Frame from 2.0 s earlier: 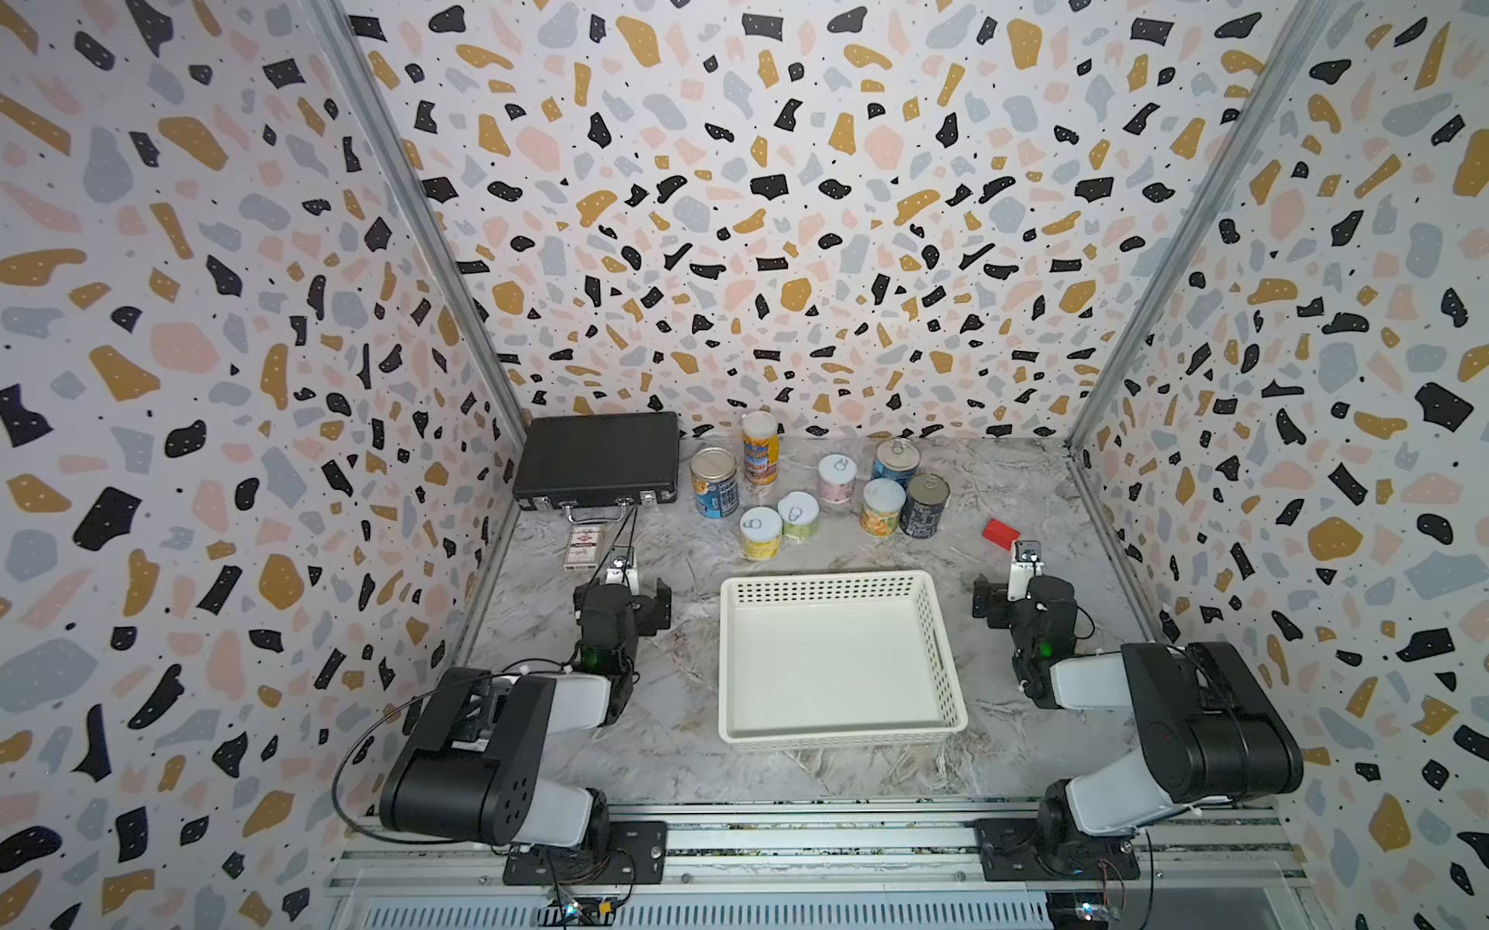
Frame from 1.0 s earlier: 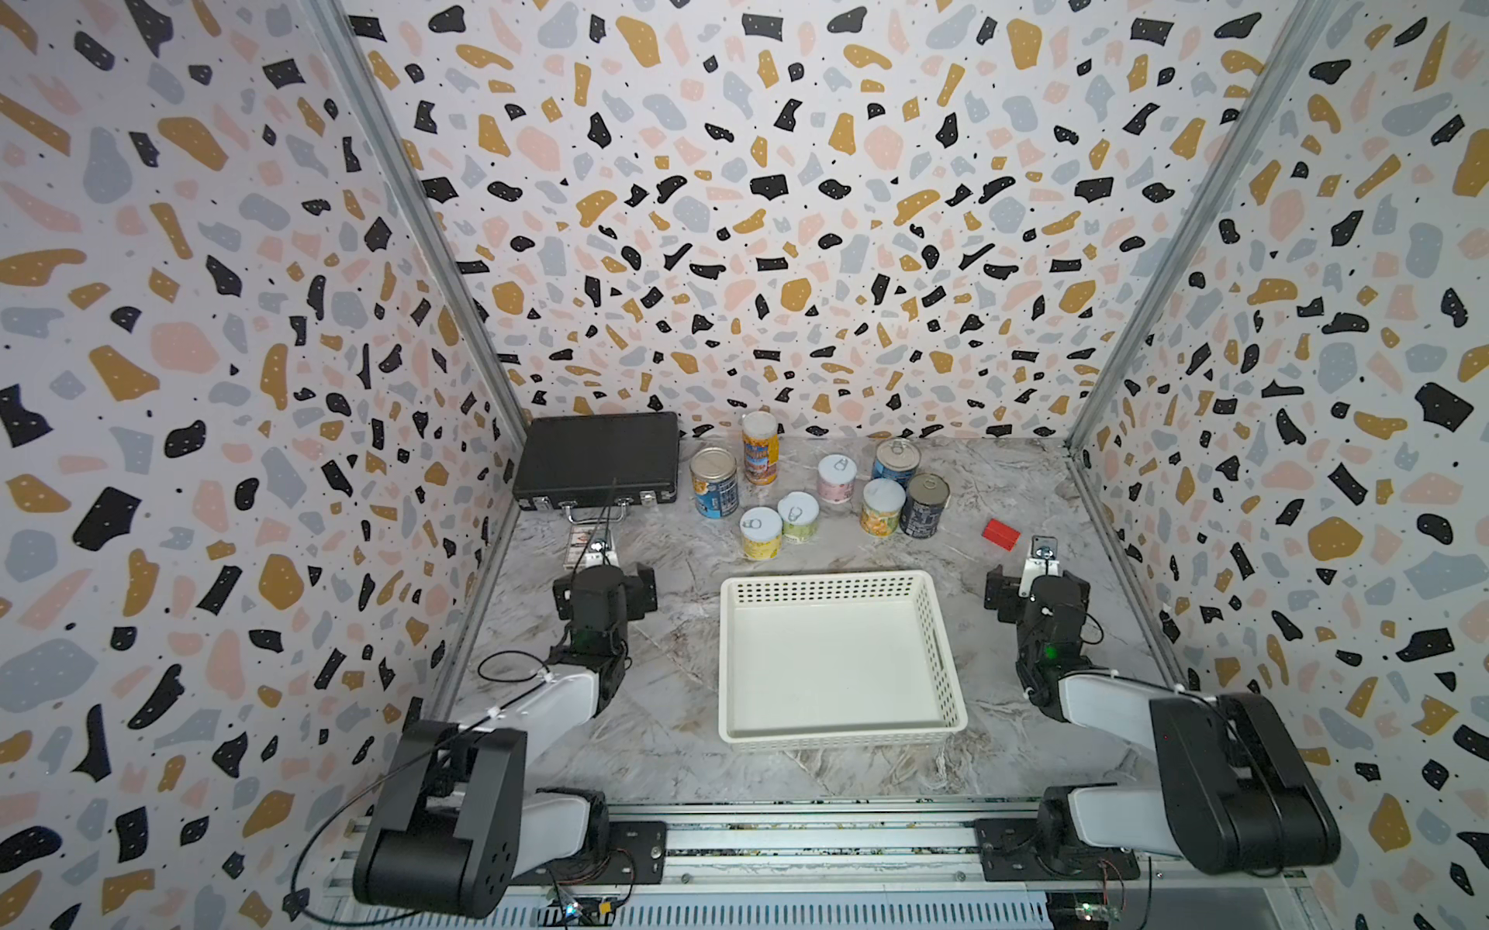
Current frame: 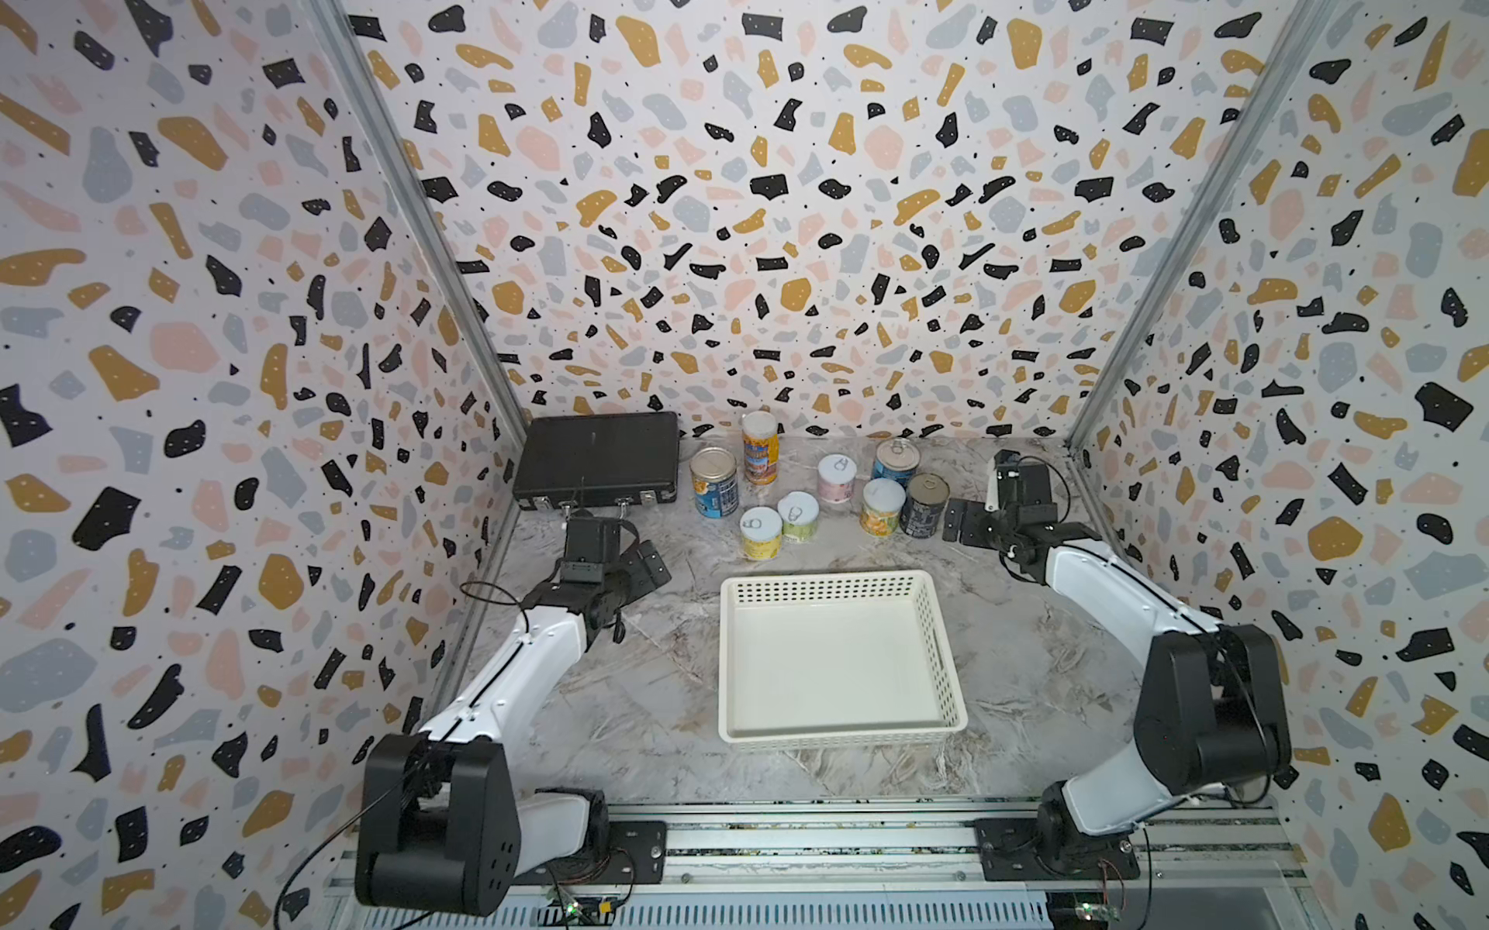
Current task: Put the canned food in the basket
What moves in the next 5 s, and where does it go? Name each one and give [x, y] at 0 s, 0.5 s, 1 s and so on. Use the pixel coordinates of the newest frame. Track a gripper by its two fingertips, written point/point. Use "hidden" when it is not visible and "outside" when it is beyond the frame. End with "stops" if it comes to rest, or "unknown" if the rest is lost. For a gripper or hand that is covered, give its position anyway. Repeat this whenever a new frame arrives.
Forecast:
dark navy can: [924, 505] [923, 505] [922, 505] [927, 506] [941, 512] [960, 517] [950, 550] [914, 594] [903, 602] stops
robot's left gripper: [606, 592]/[659, 563] [634, 571]/[690, 550] [632, 575]/[687, 552] [631, 570]/[687, 548] [634, 571]/[689, 549] [638, 574]/[690, 548] [631, 580]/[681, 550] stops
robot's right gripper: [945, 513]/[998, 525] [906, 504]/[952, 508] [900, 488]/[944, 492] [906, 485]/[939, 488] [921, 493]/[955, 498] [949, 488]/[987, 496] [932, 522]/[970, 526] [890, 570]/[925, 570] [868, 577]/[904, 573] [871, 585]/[908, 578] [868, 582]/[917, 573]

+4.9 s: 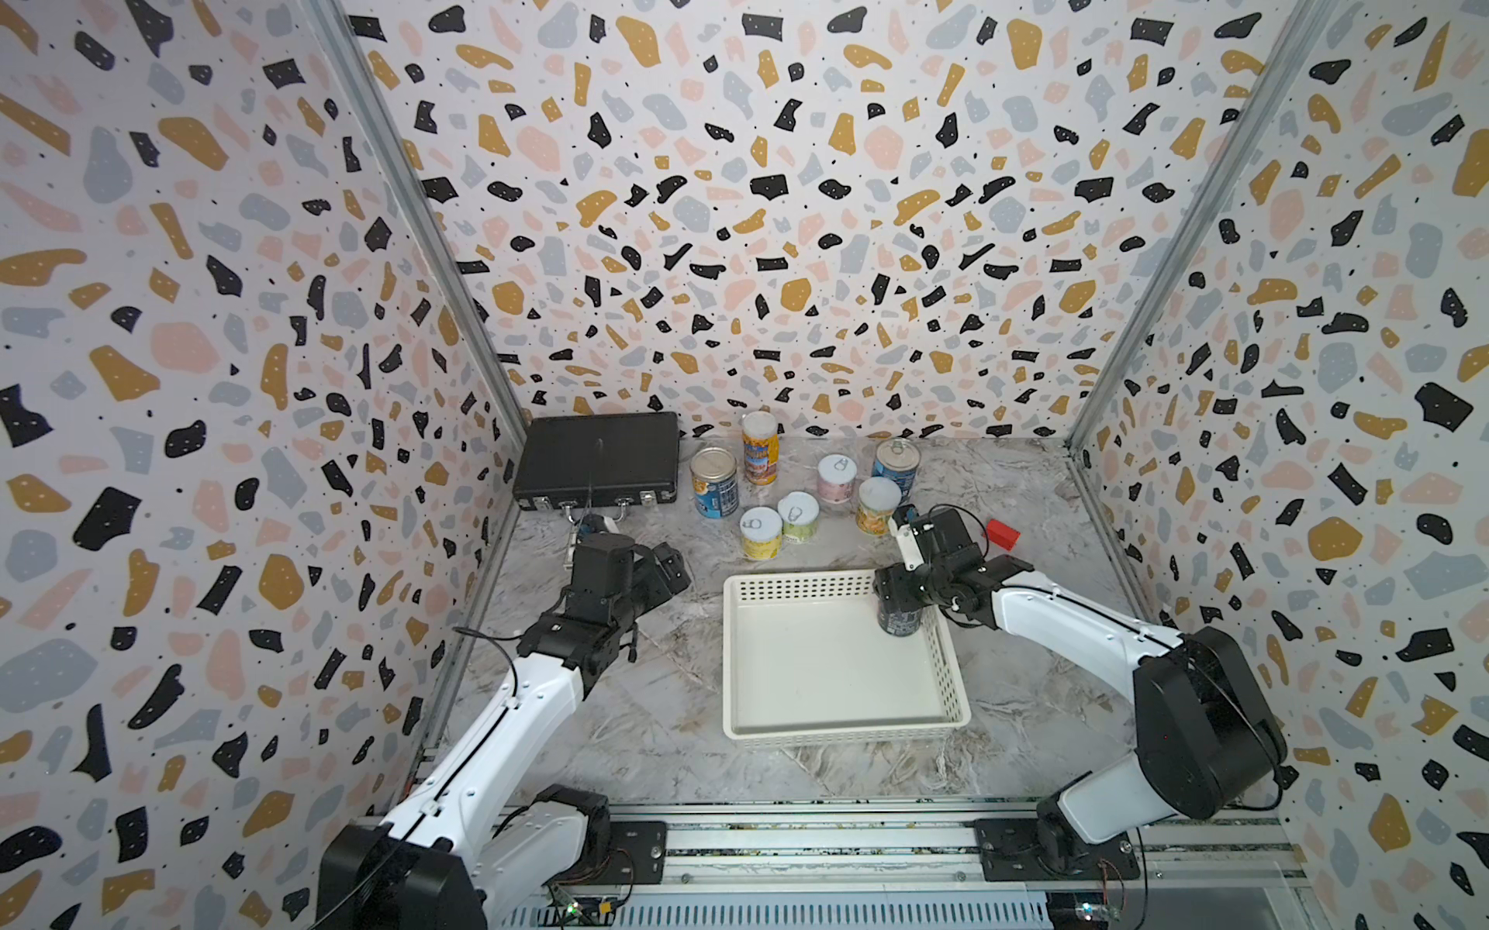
tall orange can: [761, 449] [761, 449] [761, 449] [761, 449] [761, 449] [762, 450] [763, 453] [765, 461] [747, 485] [735, 529] [726, 577]
robot's left gripper: [628, 586]/[680, 556] [629, 586]/[680, 557] [690, 491]/[744, 472] [734, 448]/[786, 447] [743, 432]/[793, 440] [750, 424]/[798, 435] [759, 424]/[790, 432] [755, 436]/[788, 442] [731, 450]/[769, 450] [675, 505]/[718, 501] [655, 583]/[697, 577]
robot's right gripper: [871, 584]/[912, 576] [869, 571]/[921, 562] [880, 553]/[933, 545] [891, 554]/[947, 548] [891, 554]/[946, 548] [886, 560]/[941, 554] [883, 565]/[936, 559] [881, 564]/[935, 557] [878, 562]/[931, 557] [886, 551]/[940, 546] [889, 554]/[944, 549]

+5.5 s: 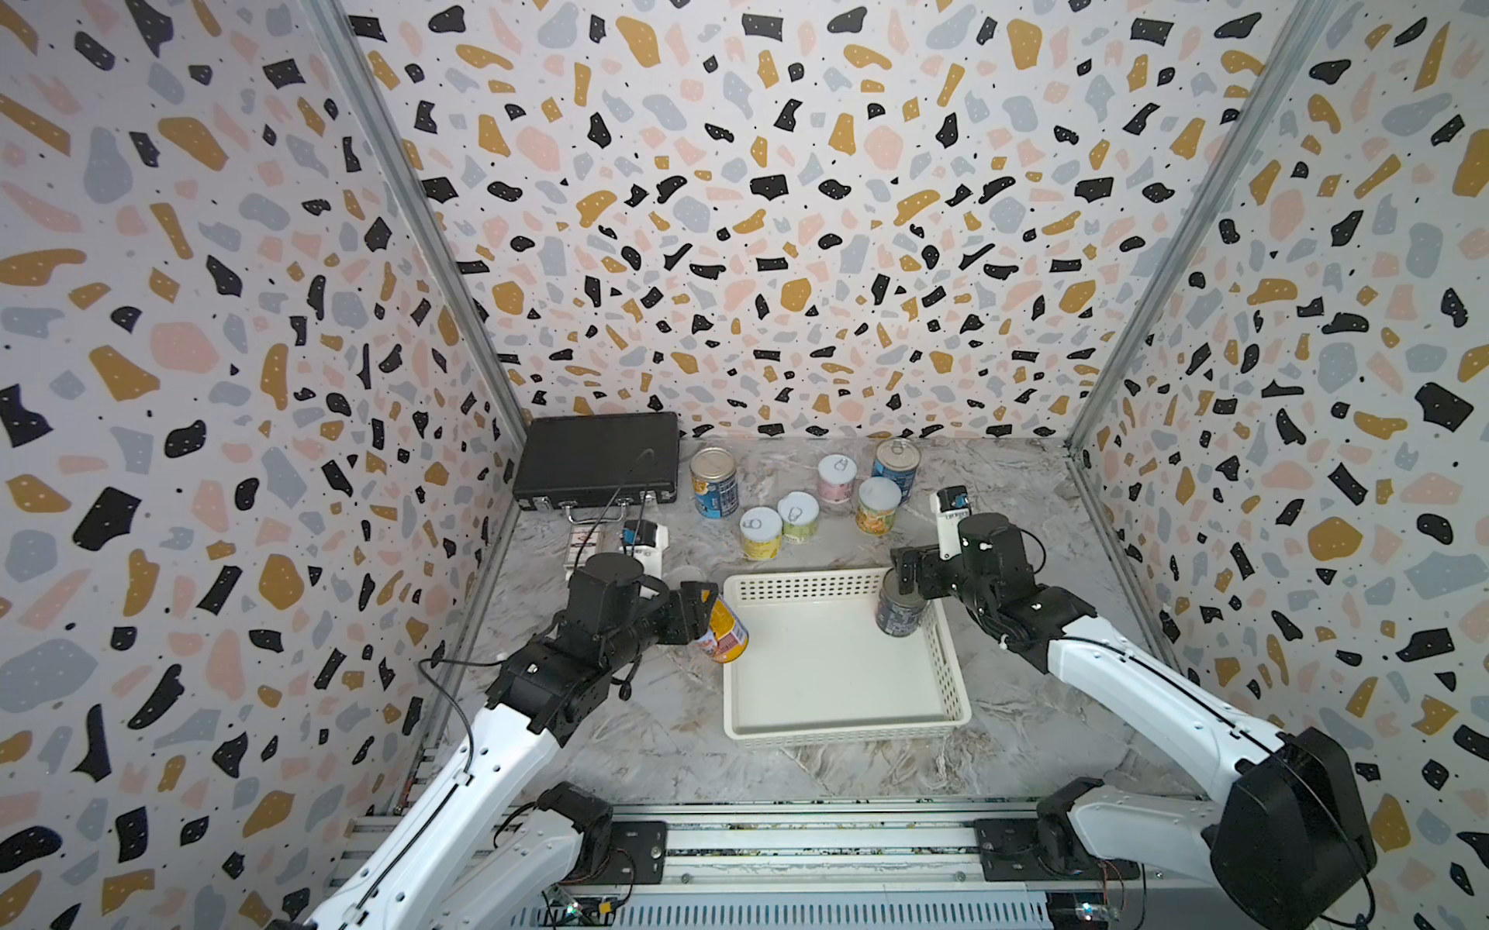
tall orange can: [717, 625] [738, 621] [756, 605] [758, 608] [758, 604] stops
robot's left gripper: [676, 590]/[716, 589] [706, 586]/[744, 588] [728, 569]/[767, 571] [752, 578]/[790, 590] [752, 568]/[790, 583] [742, 566]/[780, 580] [726, 549]/[784, 565] [706, 540]/[768, 548] [660, 535]/[728, 528] [626, 554]/[696, 537] [610, 573]/[677, 541]
robot's right gripper: [890, 551]/[945, 546] [890, 552]/[944, 547] [889, 552]/[943, 548] [888, 553]/[942, 548] [886, 555]/[940, 550] [885, 556]/[939, 551] [885, 556]/[939, 551] [886, 556]/[940, 551] [887, 555]/[941, 551] [907, 547]/[965, 549] [886, 501]/[938, 505]

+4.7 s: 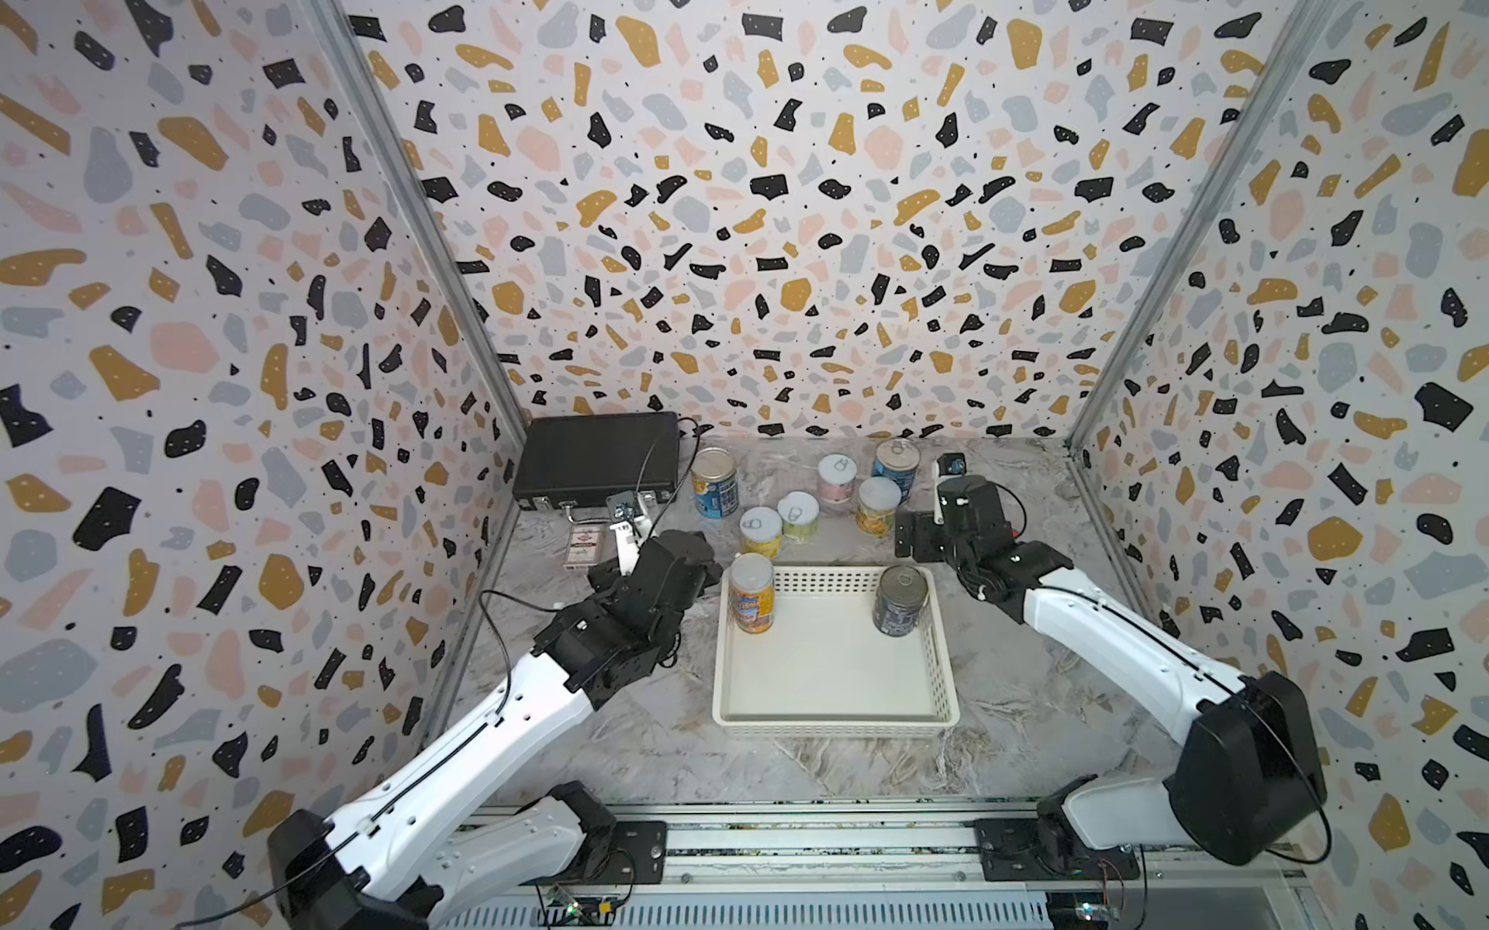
blue soup can: [896, 470] [896, 470] [895, 470] [891, 470] [891, 470] [893, 470] [893, 470] [895, 469] [910, 470] [925, 491] [904, 536]
robot's right gripper: [898, 518]/[956, 521] [882, 505]/[931, 508] [871, 470]/[919, 472] [870, 463]/[918, 462] [872, 458]/[920, 457] [871, 458]/[919, 457] [870, 458]/[910, 460] [871, 458]/[912, 460] [886, 450]/[929, 451] [911, 470]/[957, 475] [890, 516]/[939, 511]

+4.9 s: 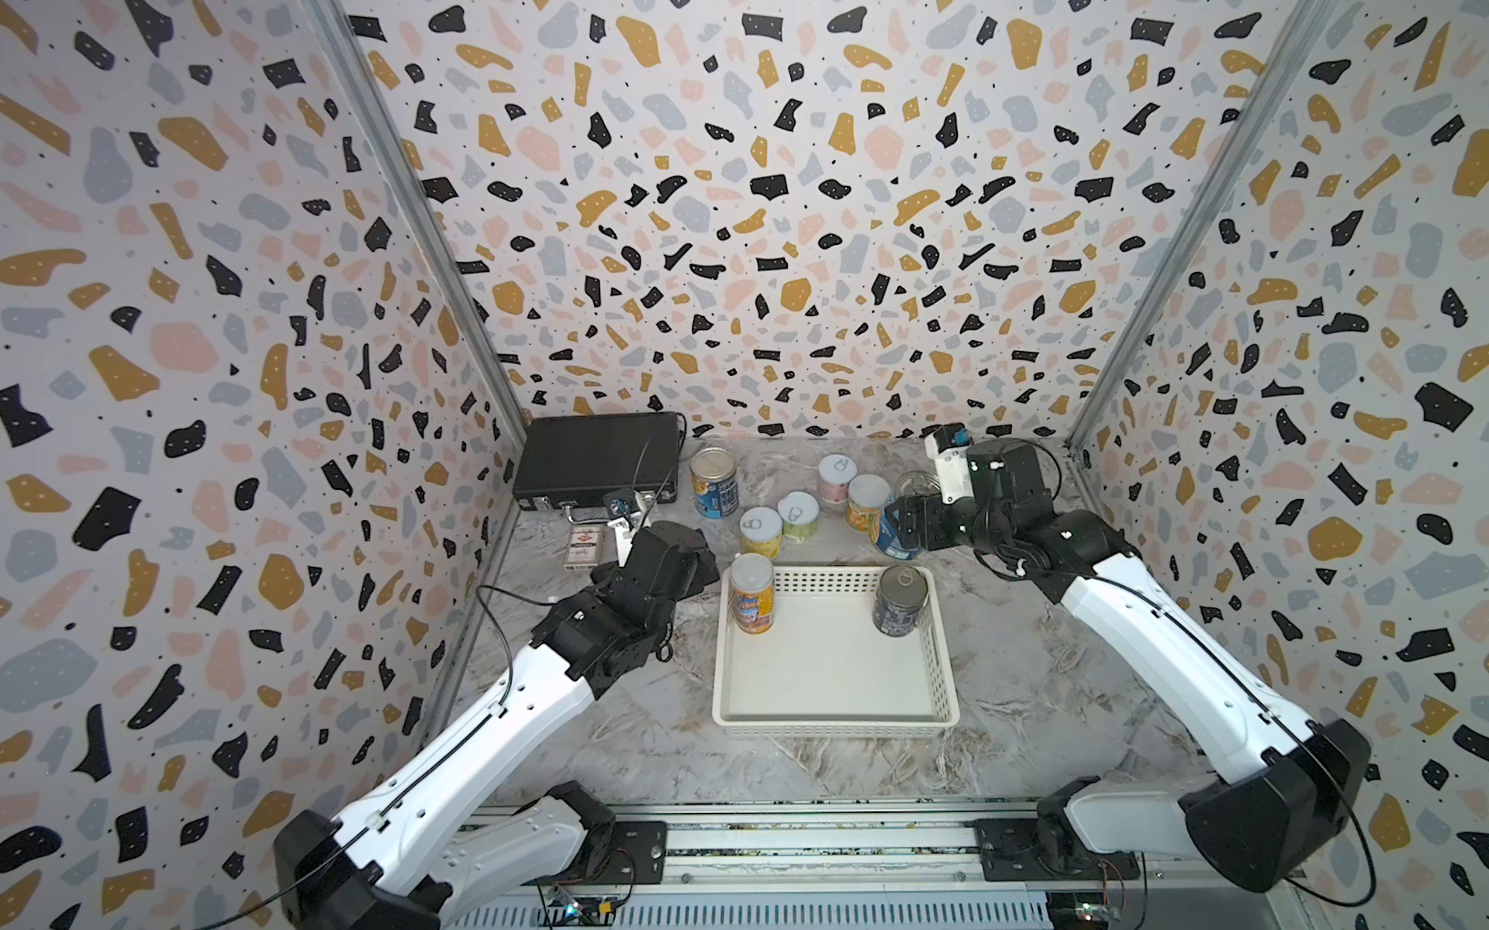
blue soup can: [905, 525] [897, 606] [893, 656] [901, 661] [903, 652] stops
robot's left gripper: [629, 564]/[695, 539] [621, 563]/[687, 537] [616, 563]/[682, 535] [615, 564]/[680, 535] [613, 566]/[679, 536] [613, 568]/[678, 539] [622, 569]/[688, 543] [627, 557]/[694, 532] [649, 522]/[715, 505] [670, 443]/[738, 435] [693, 446]/[754, 447]
robot's right gripper: [890, 506]/[939, 502] [883, 599]/[928, 582] [874, 652]/[917, 629] [871, 652]/[918, 635] [871, 641]/[920, 626] [874, 630]/[931, 616] [881, 614]/[939, 604] [891, 551]/[953, 548] [906, 566]/[967, 562] stops

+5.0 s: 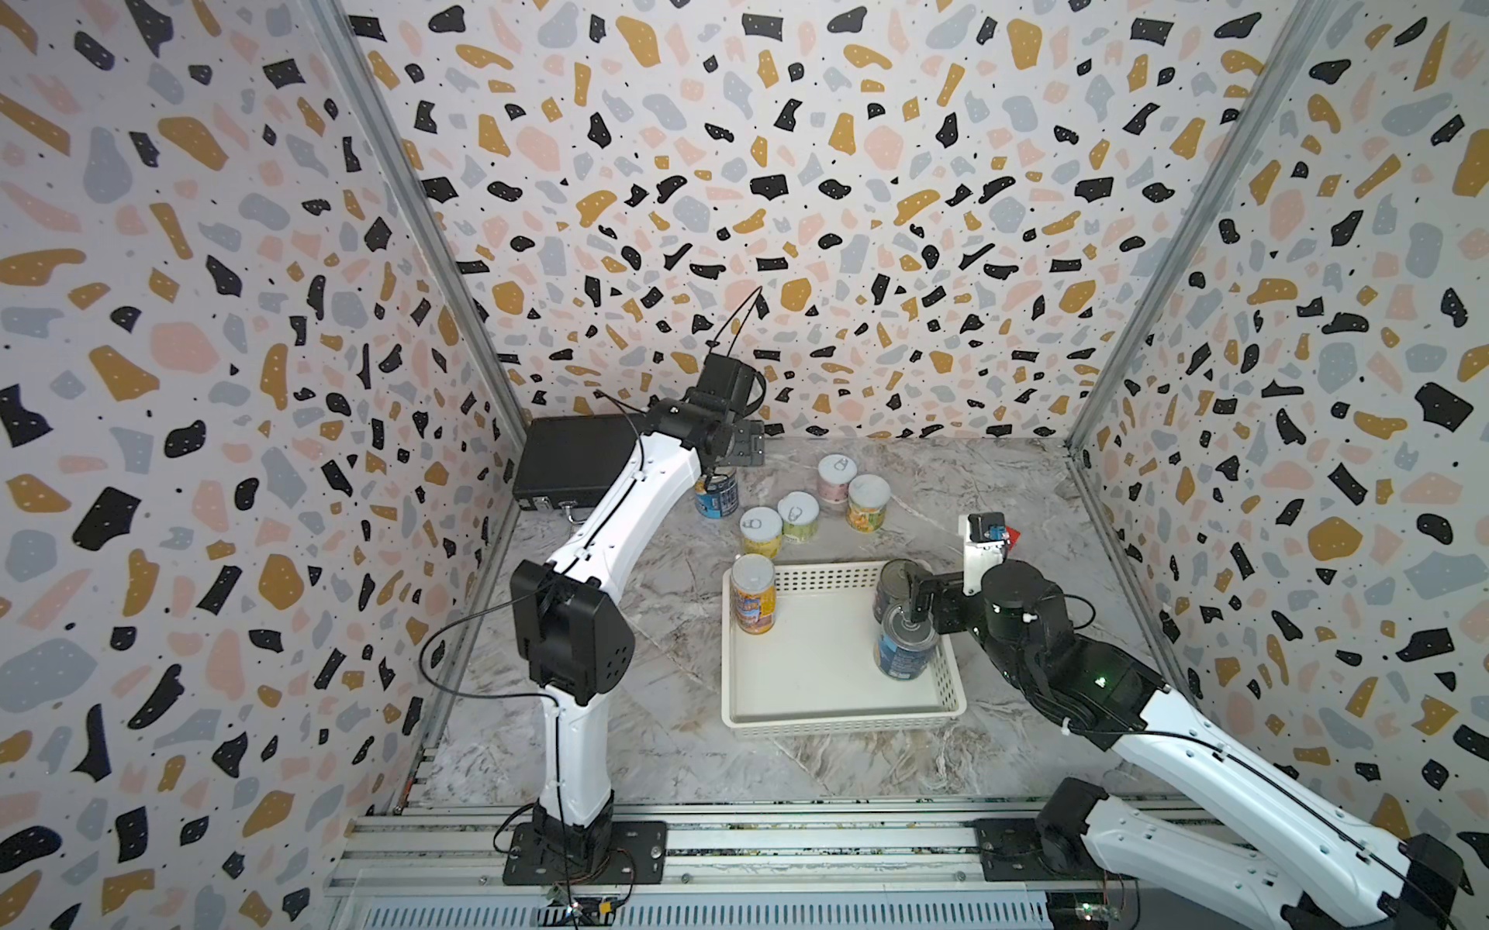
blue soup can: [714, 481] [714, 481] [714, 481] [714, 481] [714, 481] [710, 485] [694, 498] [661, 513] [637, 559] [641, 620] [677, 656]
robot's left gripper: [692, 445]/[753, 446] [694, 450]/[750, 449] [699, 478]/[752, 477] [692, 474]/[743, 470] [696, 469]/[741, 465] [695, 471]/[738, 468] [674, 485]/[721, 482] [630, 487]/[686, 483] [598, 537]/[660, 530] [592, 604]/[655, 593] [634, 630]/[695, 635]
robot's right gripper: [908, 565]/[969, 562] [892, 573]/[952, 568] stops

